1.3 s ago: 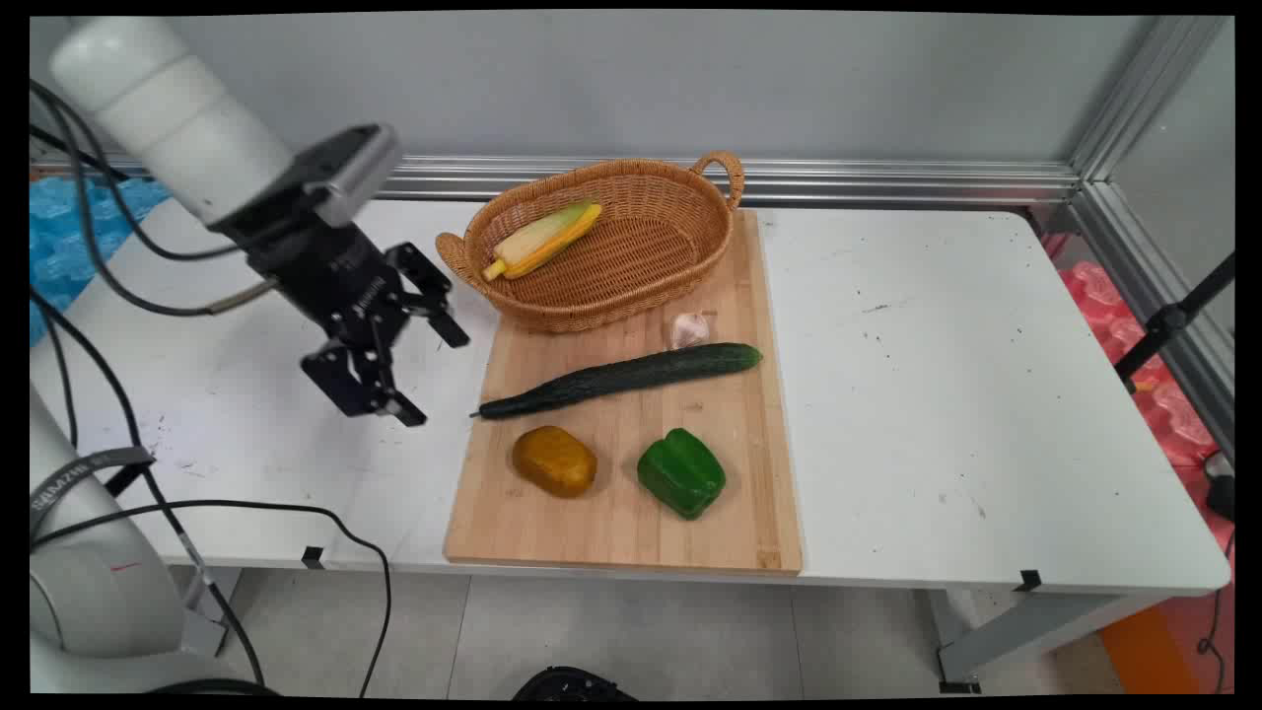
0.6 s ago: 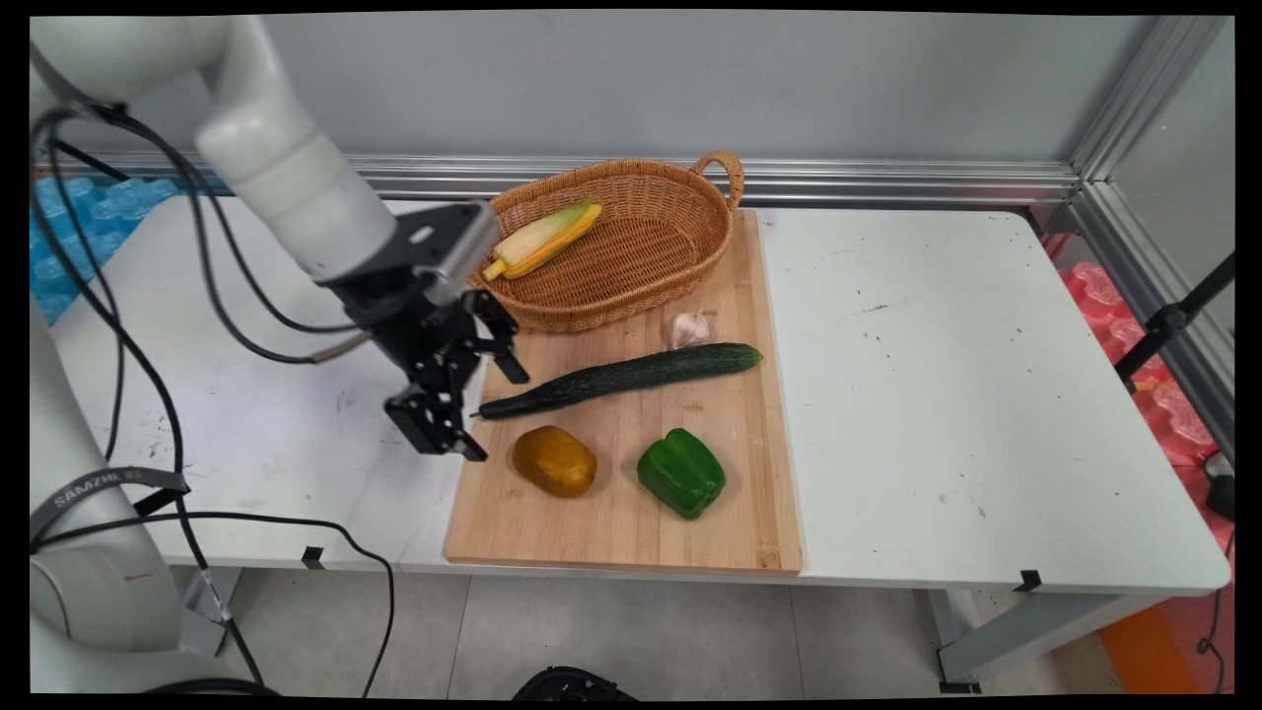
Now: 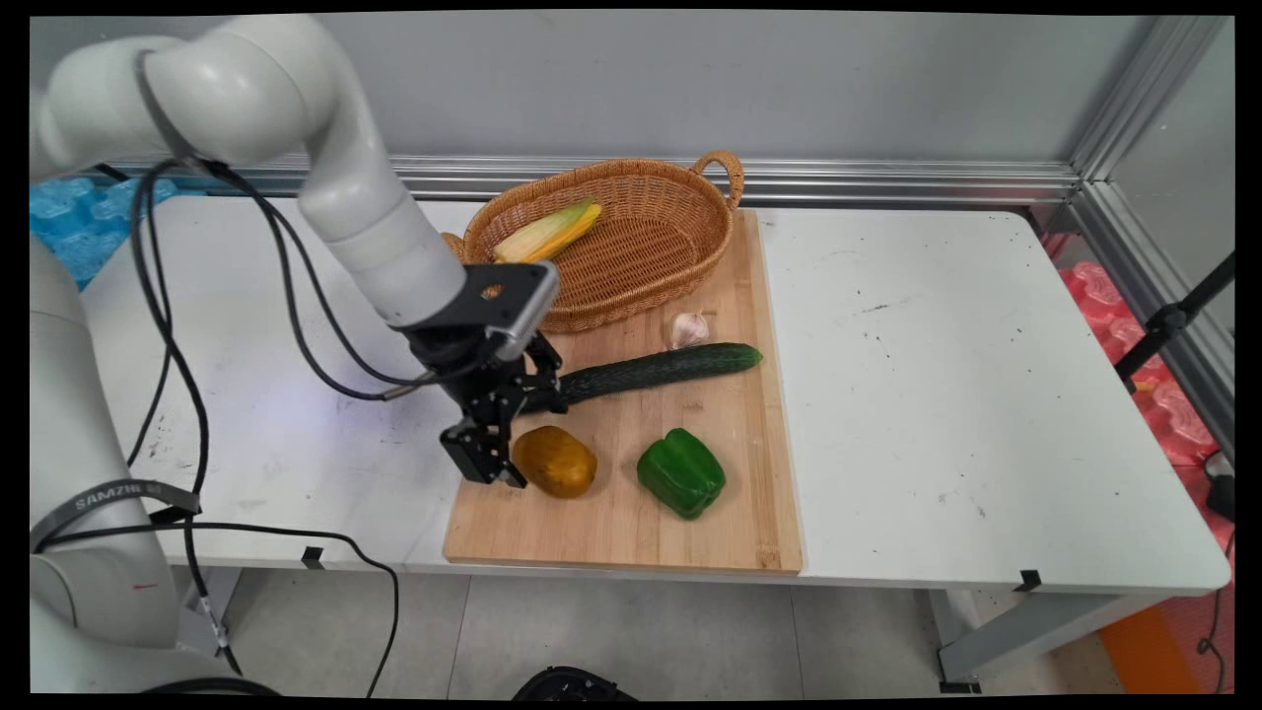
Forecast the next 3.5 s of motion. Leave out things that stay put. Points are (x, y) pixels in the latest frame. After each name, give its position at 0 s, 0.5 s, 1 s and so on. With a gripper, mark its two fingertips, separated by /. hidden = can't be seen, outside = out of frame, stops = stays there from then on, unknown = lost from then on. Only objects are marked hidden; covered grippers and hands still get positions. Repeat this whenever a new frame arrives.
brown potato: (554, 461) (556, 461) (553, 445) (539, 402) (544, 311) (555, 228) (585, 202) (607, 187)
black gripper: (523, 485)/(564, 410) (537, 488)/(575, 427) (538, 467)/(565, 422) (525, 424)/(550, 378) (534, 335)/(550, 293) (550, 250)/(555, 212) (588, 219)/(585, 184) (617, 201)/(609, 170)

